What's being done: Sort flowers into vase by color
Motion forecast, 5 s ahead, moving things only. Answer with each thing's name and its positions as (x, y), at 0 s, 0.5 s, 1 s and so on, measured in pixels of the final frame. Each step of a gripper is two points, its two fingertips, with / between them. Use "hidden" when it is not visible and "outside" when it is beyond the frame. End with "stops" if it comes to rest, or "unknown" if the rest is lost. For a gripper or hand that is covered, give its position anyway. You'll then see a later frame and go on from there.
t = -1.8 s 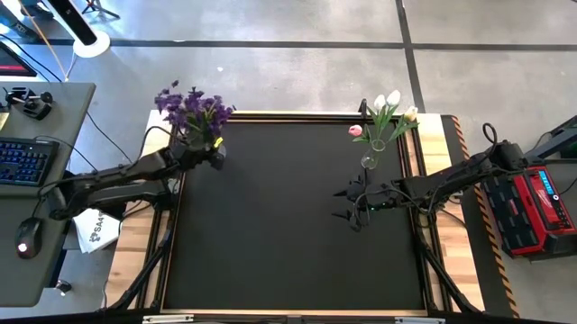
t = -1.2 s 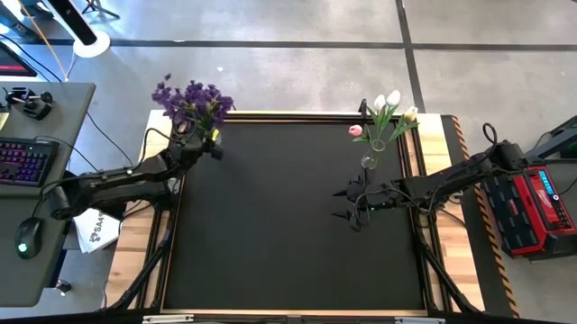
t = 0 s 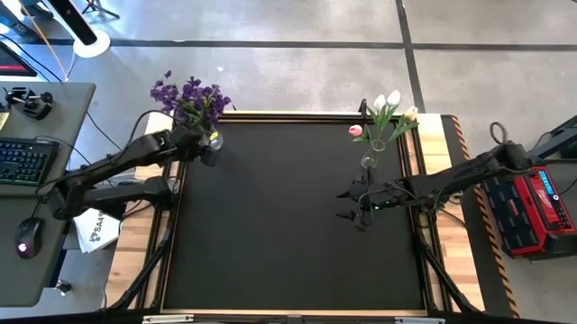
left gripper: (205, 129)/(218, 141) (248, 181)/(247, 195) (238, 168)/(237, 180) (231, 161)/(230, 172) (229, 164)/(228, 174) (227, 167)/(226, 177) (227, 167)/(225, 177) (227, 177)/(225, 187) (227, 180)/(225, 190) (227, 183)/(224, 193) (226, 187)/(224, 198)
right gripper: (335, 197)/(334, 214) (365, 215)/(379, 234) (374, 208)/(380, 217) (378, 204)/(380, 207) (376, 205)/(377, 208) (373, 207)/(374, 209) (369, 201)/(369, 203) (369, 203)/(369, 204) (365, 198)/(365, 199) (363, 192)/(363, 193) (363, 186)/(363, 187)

